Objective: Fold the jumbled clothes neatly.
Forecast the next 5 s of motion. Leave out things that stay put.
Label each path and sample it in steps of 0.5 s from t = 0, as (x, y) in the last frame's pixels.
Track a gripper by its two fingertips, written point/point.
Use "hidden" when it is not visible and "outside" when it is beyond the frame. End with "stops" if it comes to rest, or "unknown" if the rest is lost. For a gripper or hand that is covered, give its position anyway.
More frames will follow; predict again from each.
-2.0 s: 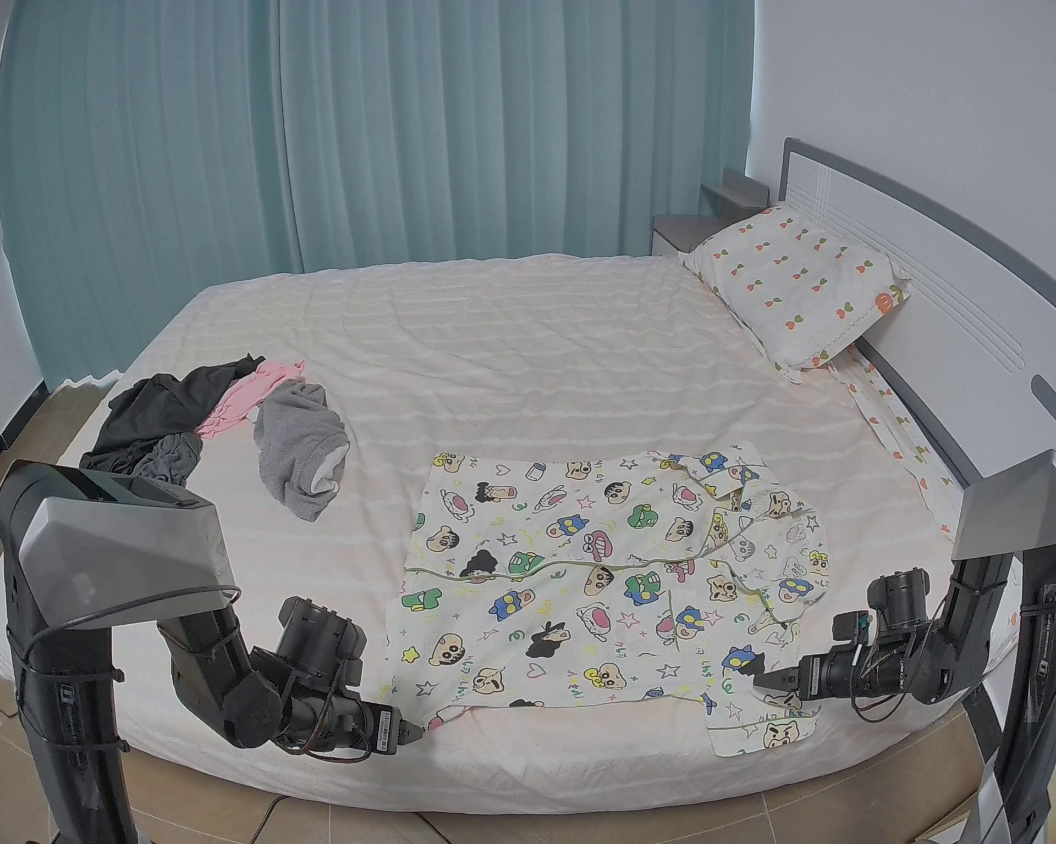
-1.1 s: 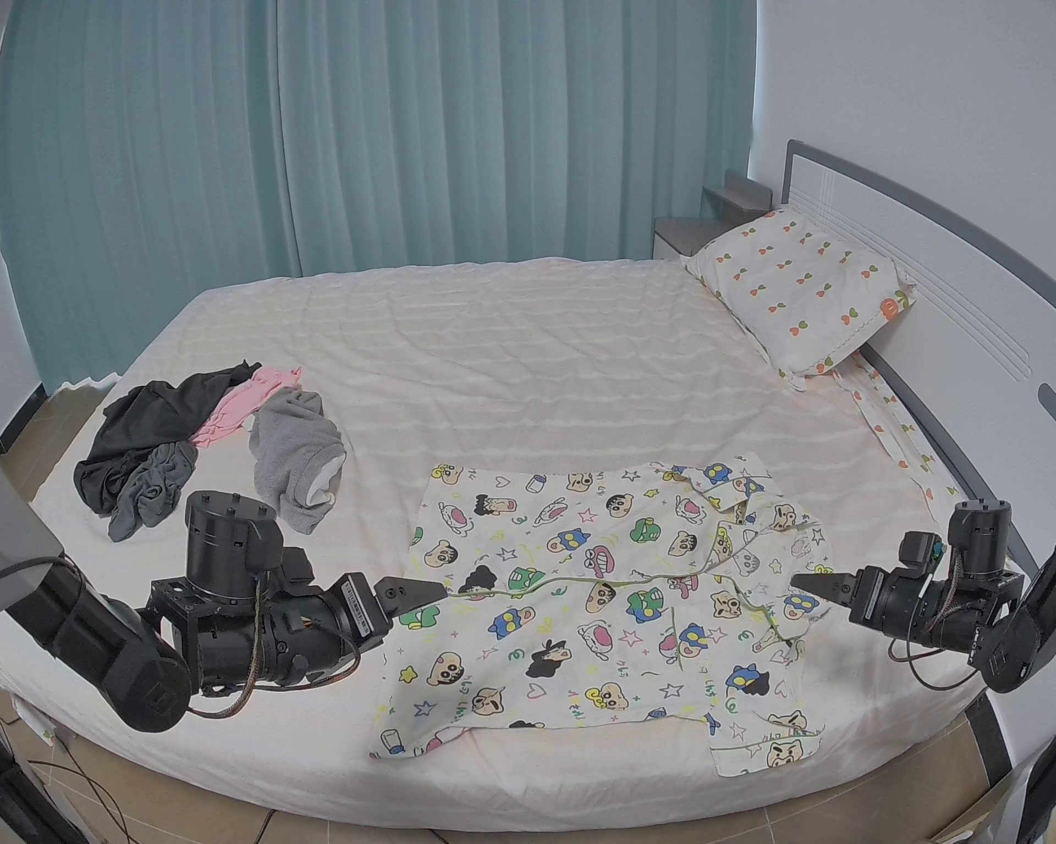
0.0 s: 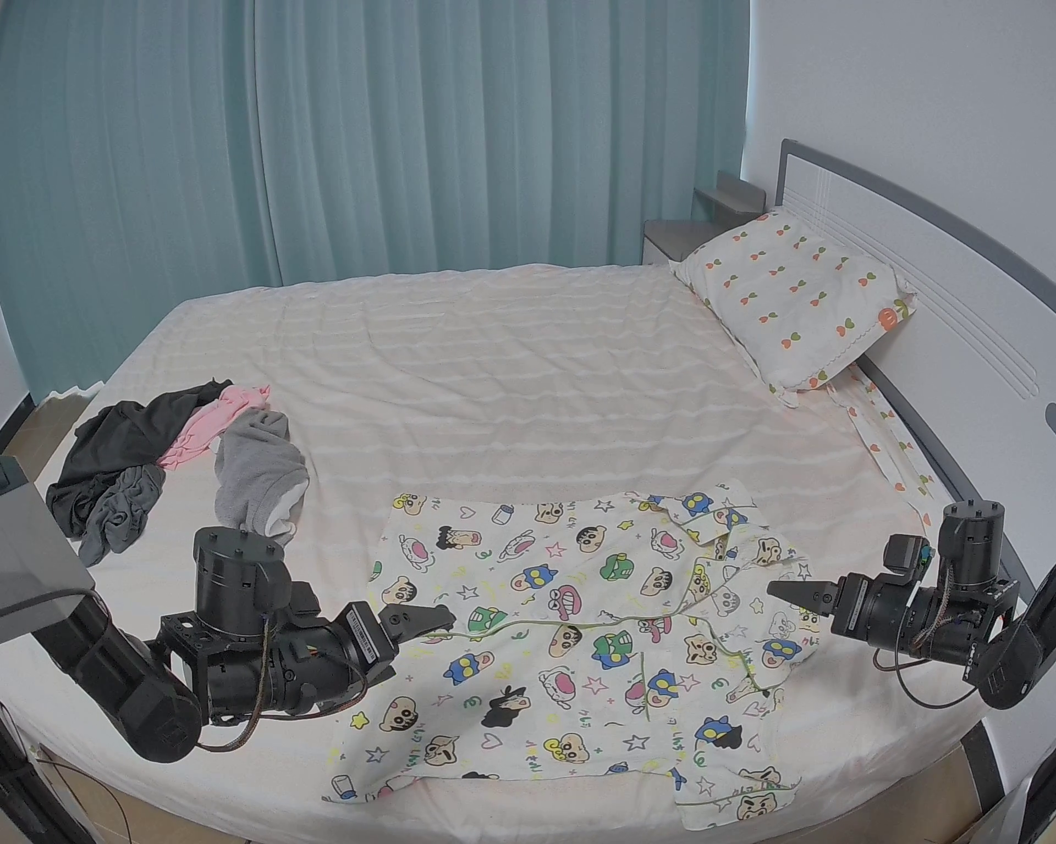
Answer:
white cartoon-print pajama shirt: (573, 643) (530, 649) (528, 673) stops
robot's right gripper: (773, 586)/(819, 603) (770, 591)/(816, 607) (750, 590)/(796, 608) (677, 510)/(721, 550) (632, 529)/(683, 567) (633, 533)/(684, 570) (645, 429)/(688, 470) (665, 407)/(707, 446) (688, 462)/(734, 494) (687, 503)/(710, 516) (713, 492)/(714, 493)

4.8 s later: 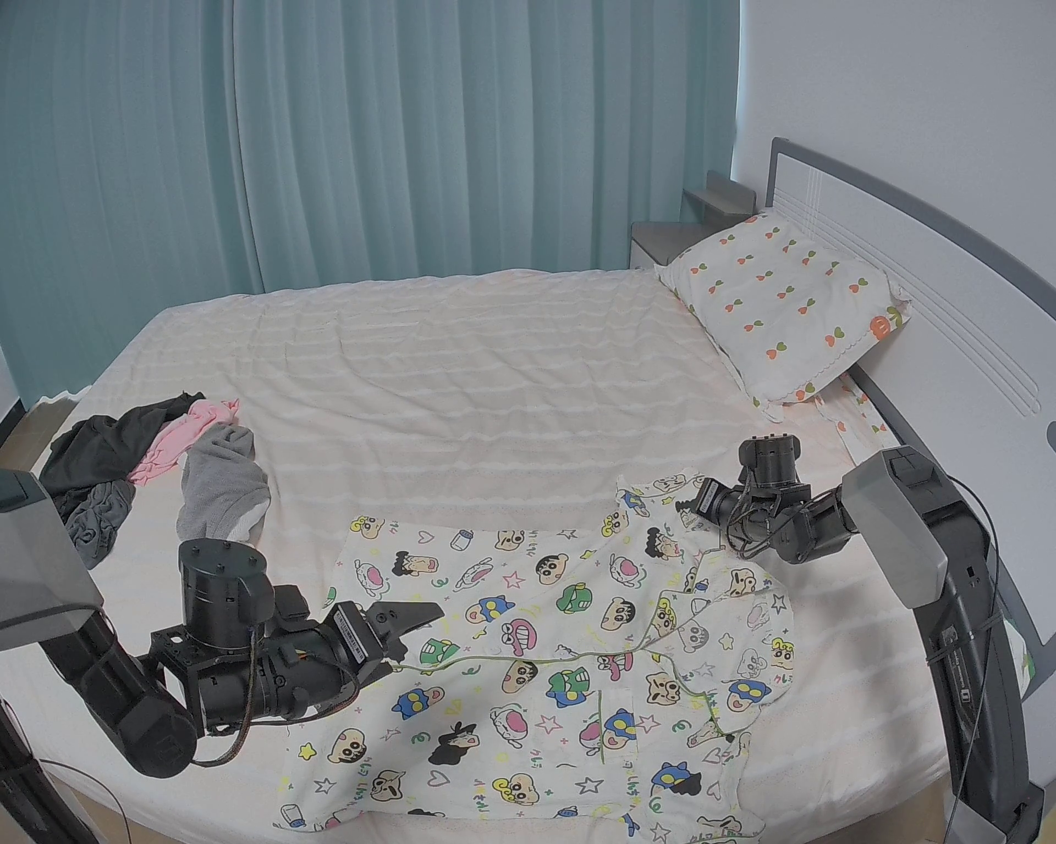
white cartoon-print pajama shirt: (531, 668) (531, 667) (531, 666) (533, 650) (535, 623) (538, 597) (538, 587) (538, 584) (538, 583) (561, 582) (576, 586)
robot's left gripper: (389, 665)/(438, 612) (389, 667)/(438, 615) (389, 665)/(438, 612) (386, 667)/(435, 614) (383, 674)/(432, 624) (345, 688)/(408, 667) (294, 719)/(361, 715) (297, 701)/(360, 694) (298, 689)/(358, 678) (295, 691)/(355, 681) (313, 690)/(379, 688)
robot's right gripper: (701, 502)/(703, 503) (717, 489)/(719, 490) (697, 480)/(737, 505) (720, 492)/(767, 525) (727, 527)/(776, 566) (742, 598)/(786, 631) (725, 642)/(774, 663) stops

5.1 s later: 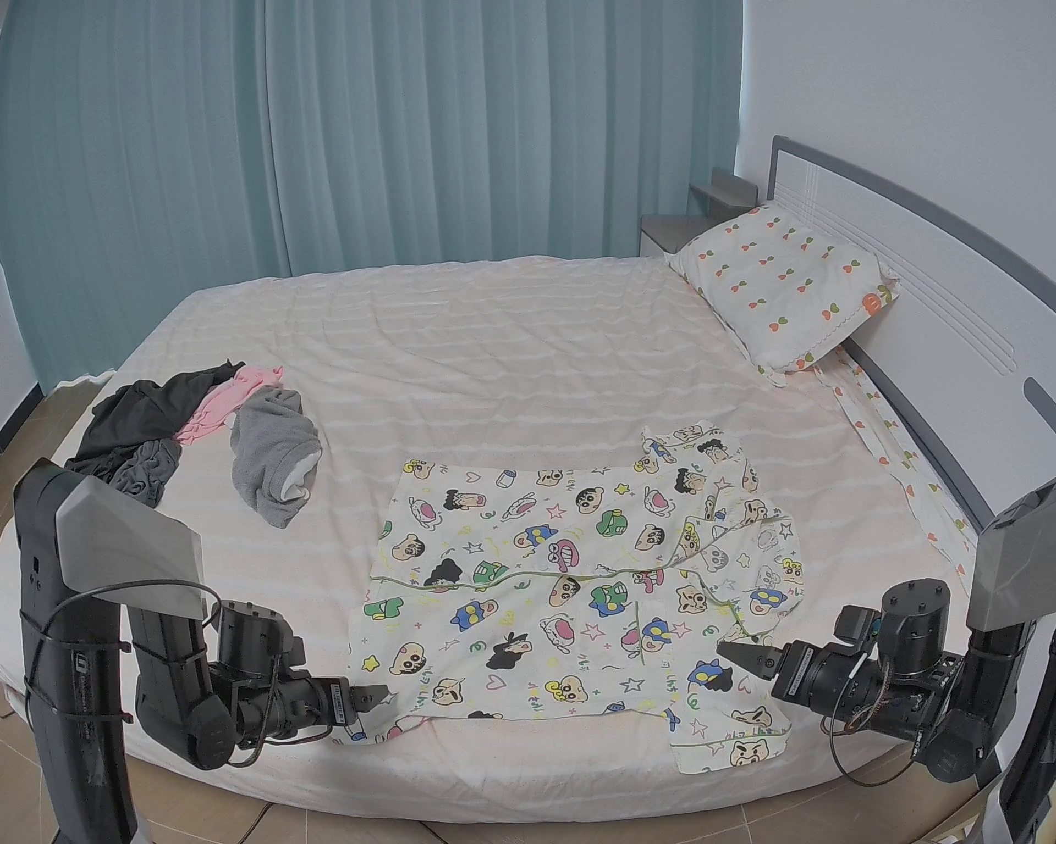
robot's left gripper: (317, 686)/(385, 689) (341, 682)/(410, 690) (358, 691)/(392, 695) (373, 688)/(376, 688) (365, 684)/(369, 683) (364, 686)/(368, 685) (367, 688)/(371, 687) (370, 688)/(373, 688) (362, 693)/(365, 692) (356, 701)/(360, 701) (357, 701)/(361, 702)
robot's right gripper: (723, 646)/(773, 664) (723, 641)/(773, 660) (724, 641)/(774, 660) (744, 649)/(794, 665) (752, 710)/(804, 705) (723, 705)/(774, 693) (713, 714)/(764, 700) (737, 704)/(739, 703) (745, 728)/(747, 727) (752, 751)/(755, 750) (757, 767)/(759, 766)

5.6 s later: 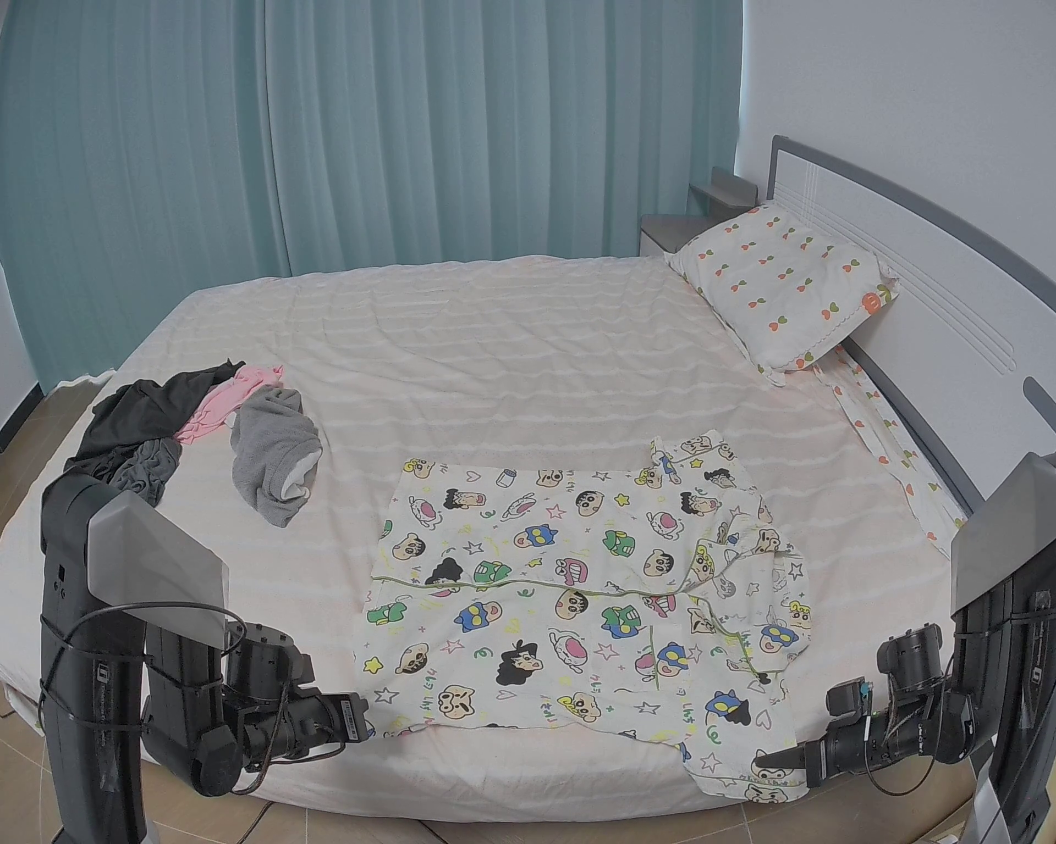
robot's left gripper: (362, 701)/(365, 701) (367, 643)/(370, 641) (354, 607)/(357, 606) (351, 628)/(354, 627) (354, 658)/(357, 656) (355, 687)/(358, 686) (340, 698)/(386, 709) (346, 701)/(409, 746) (361, 706)/(422, 755) (352, 705)/(414, 755) (374, 733)/(377, 736)
robot's right gripper: (759, 762)/(761, 761) (776, 721)/(778, 720) (789, 678)/(790, 678) (799, 673)/(801, 672) (800, 718)/(801, 717) stops

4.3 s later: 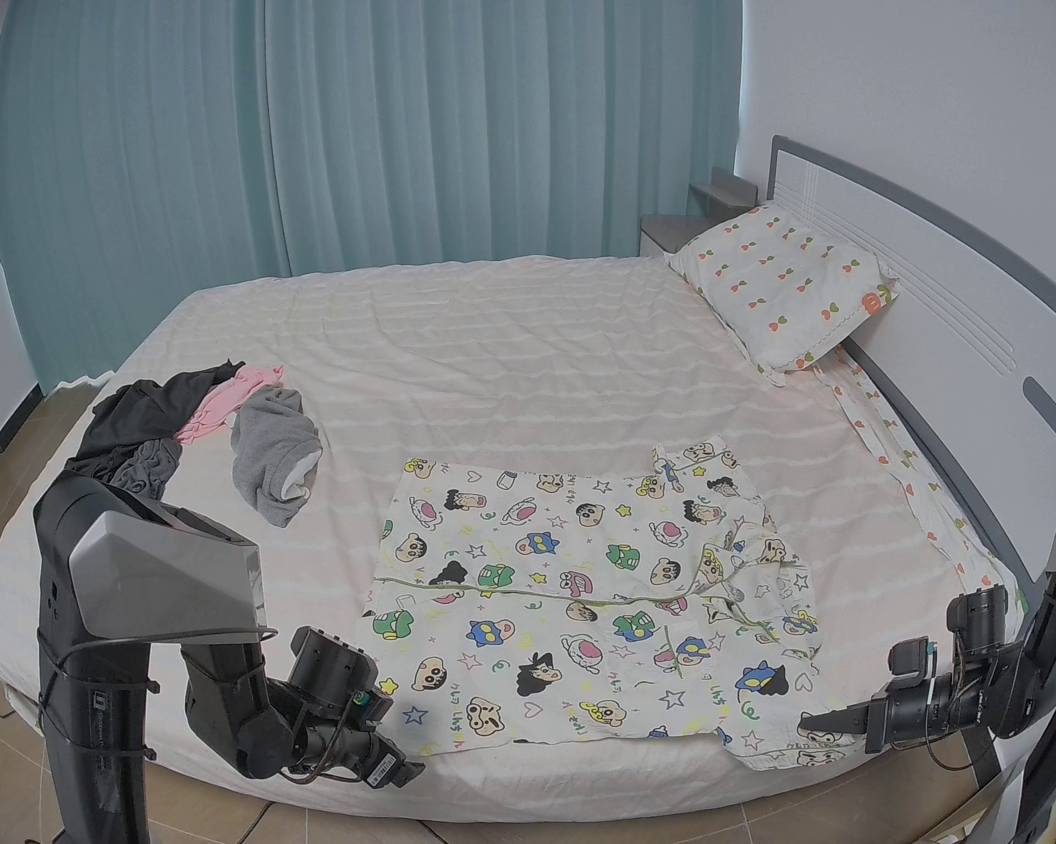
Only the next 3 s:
robot's left gripper: (356, 713)/(417, 764) (362, 720)/(393, 744) (370, 738)/(373, 741) (374, 743)/(377, 745) (357, 751)/(360, 753) (363, 692)/(367, 693) (362, 655)/(366, 655)
robot's right gripper: (803, 723)/(804, 722) (802, 723)/(804, 722) (802, 725)/(804, 724) (802, 745)/(803, 745) (800, 753)/(802, 752) (809, 697)/(810, 697) (802, 658)/(804, 657)

